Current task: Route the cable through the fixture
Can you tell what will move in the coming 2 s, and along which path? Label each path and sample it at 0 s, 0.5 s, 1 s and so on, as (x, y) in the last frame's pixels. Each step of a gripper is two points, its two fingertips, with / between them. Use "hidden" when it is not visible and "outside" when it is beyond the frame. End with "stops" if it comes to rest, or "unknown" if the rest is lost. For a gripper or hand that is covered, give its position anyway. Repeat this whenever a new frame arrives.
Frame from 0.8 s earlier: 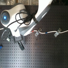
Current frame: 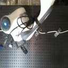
robot's right gripper: (19, 29)/(18, 28) (18, 30)/(17, 29) (17, 30)/(16, 29) (17, 30)/(17, 30) (18, 31)/(17, 31)

